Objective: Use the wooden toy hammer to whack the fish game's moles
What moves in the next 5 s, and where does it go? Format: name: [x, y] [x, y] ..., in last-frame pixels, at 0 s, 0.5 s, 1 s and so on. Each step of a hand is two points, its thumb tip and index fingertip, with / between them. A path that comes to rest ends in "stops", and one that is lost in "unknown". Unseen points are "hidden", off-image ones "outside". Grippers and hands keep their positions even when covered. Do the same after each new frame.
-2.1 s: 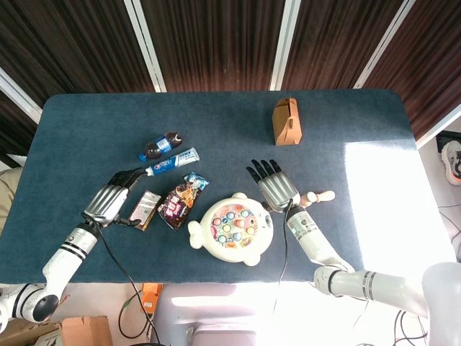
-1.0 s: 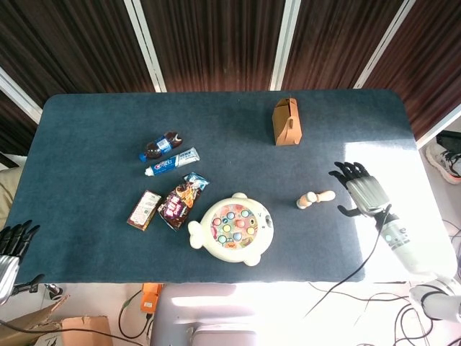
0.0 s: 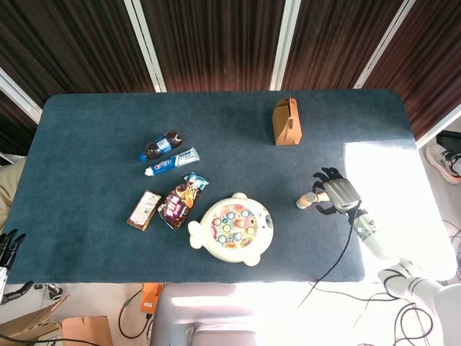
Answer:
wooden toy hammer: [315, 198] [315, 198] [315, 198] [315, 198] [315, 198] [314, 196] [314, 194] [311, 187] [285, 197] [256, 224] [250, 231]
left robot hand: [33, 282]/[25, 234] [33, 281]/[25, 234] [31, 283]/[23, 234] [29, 283]/[21, 235] [28, 283]/[20, 234] [26, 284]/[18, 235] [25, 285]/[17, 236] [23, 285]/[14, 236] [22, 286]/[13, 237] stops
right robot hand: [316, 206]/[313, 190] [314, 203]/[311, 190] [315, 202]/[312, 190] [314, 202]/[312, 190] [313, 201]/[312, 191] [312, 199]/[314, 192] [311, 197]/[314, 189] [309, 190]/[312, 181] [285, 198]/[281, 189] [254, 225]/[245, 213] [249, 233]/[238, 221]

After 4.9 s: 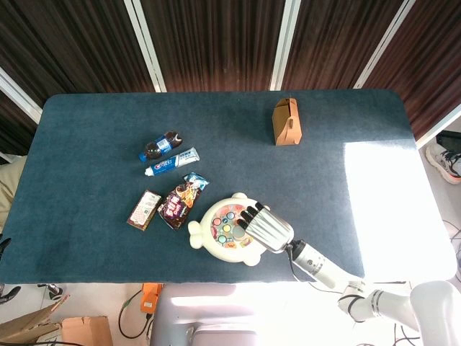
wooden toy hammer: [250, 231] [251, 230] [254, 213] [256, 215] [287, 198] [315, 195] [321, 198] [322, 199] [324, 201] stops
right robot hand: [249, 234]/[238, 221] [249, 232]/[239, 220] [251, 215]/[242, 201] [254, 216]/[244, 203] [286, 199]/[281, 187] [314, 198]/[312, 187] [319, 202]/[318, 190] [321, 204]/[320, 191] stops

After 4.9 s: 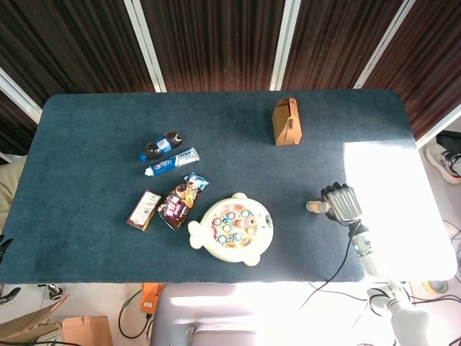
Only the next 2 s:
left robot hand: [21, 288]/[12, 239] [19, 288]/[11, 239] [20, 288]/[12, 239] [26, 289]/[19, 239] [30, 289]/[23, 240]
right robot hand: [324, 205]/[323, 194] [323, 203]/[322, 192] [323, 203]/[322, 190] [336, 218]/[332, 189] [343, 226]/[339, 188]

